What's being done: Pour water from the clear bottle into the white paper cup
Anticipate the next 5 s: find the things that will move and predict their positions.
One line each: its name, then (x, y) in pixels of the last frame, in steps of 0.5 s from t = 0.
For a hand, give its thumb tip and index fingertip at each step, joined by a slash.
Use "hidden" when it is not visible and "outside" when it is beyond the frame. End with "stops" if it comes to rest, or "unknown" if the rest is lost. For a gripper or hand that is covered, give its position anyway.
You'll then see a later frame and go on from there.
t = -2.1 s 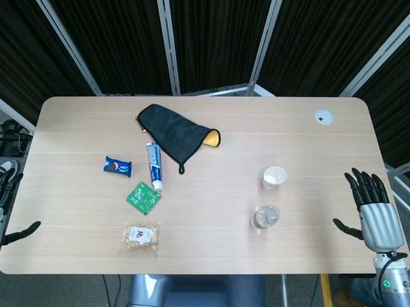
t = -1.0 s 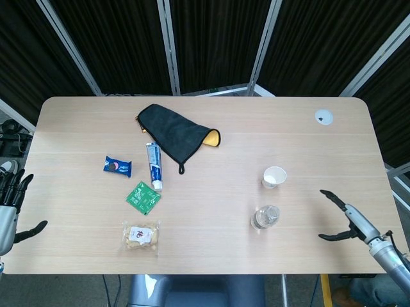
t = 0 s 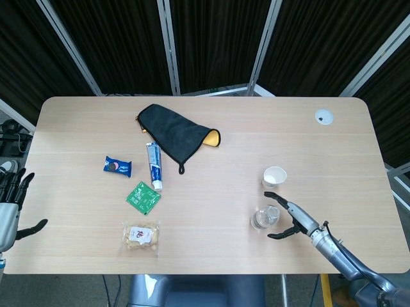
clear plastic bottle: (265, 217) (265, 217) (265, 217) (270, 211) (288, 198) (309, 180) (312, 171) (318, 168) (321, 169) stops
right robot hand: (268, 235)/(264, 193) (260, 232)/(259, 189) (255, 229)/(253, 196) (257, 219)/(256, 204) (274, 206)/(276, 192) (298, 187)/(302, 166) (305, 182)/(305, 158) (312, 179)/(311, 156) (314, 180)/(312, 157) (315, 179)/(313, 155) (316, 178)/(314, 154)

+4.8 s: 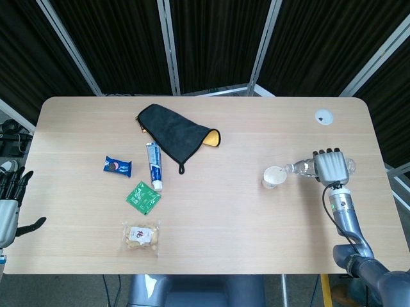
clear plastic bottle: (322, 168) (323, 168) (325, 168) (327, 168) (329, 168) (331, 168) (326, 168) (323, 172) (309, 195) (281, 212) (267, 212)
right robot hand: (316, 178)/(314, 154) (316, 178)/(315, 154) (319, 179)/(317, 155) (320, 179)/(318, 155) (322, 179)/(320, 155) (324, 179)/(321, 155) (319, 177)/(320, 155) (311, 179)/(318, 158) (294, 204)/(299, 188) (268, 223)/(269, 209) (254, 222)/(255, 207)

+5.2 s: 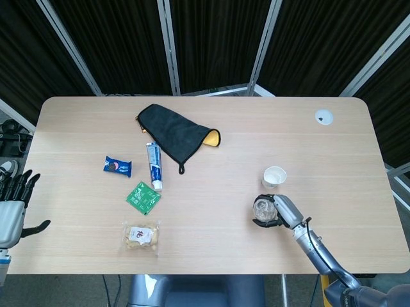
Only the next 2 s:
clear plastic bottle: (265, 211) (268, 213) (274, 215) stops
right robot hand: (252, 220)/(254, 204) (257, 225)/(253, 200) (265, 227)/(262, 191) (279, 231)/(279, 187) (303, 234)/(302, 191)

